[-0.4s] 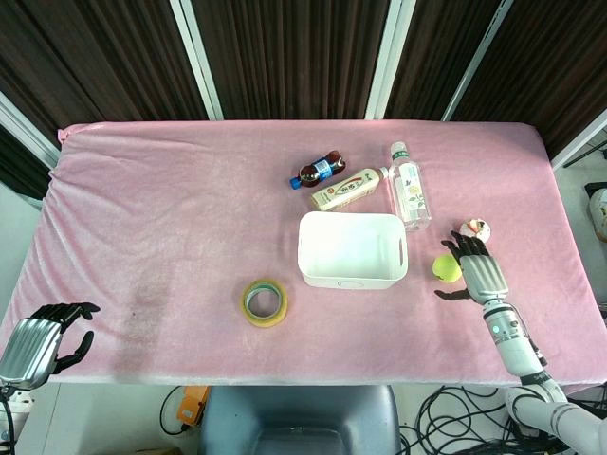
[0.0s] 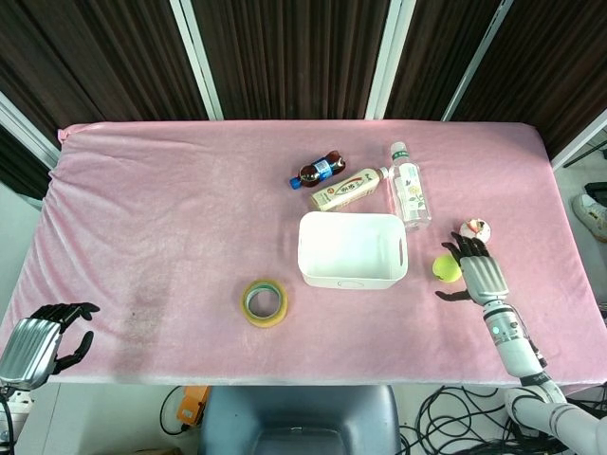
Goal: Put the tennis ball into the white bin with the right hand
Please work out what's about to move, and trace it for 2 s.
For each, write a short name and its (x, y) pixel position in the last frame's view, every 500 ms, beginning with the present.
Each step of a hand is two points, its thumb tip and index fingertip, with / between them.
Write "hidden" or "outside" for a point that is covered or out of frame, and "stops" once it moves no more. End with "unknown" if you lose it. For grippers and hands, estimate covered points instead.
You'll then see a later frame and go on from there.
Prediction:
yellow tennis ball: (447, 268) (449, 264) (431, 250) (398, 246) (365, 253)
right robot hand: (436, 293)/(443, 244) (441, 278)/(450, 248) (423, 264)/(432, 232) (398, 266)/(405, 223) (377, 281)/(379, 224)

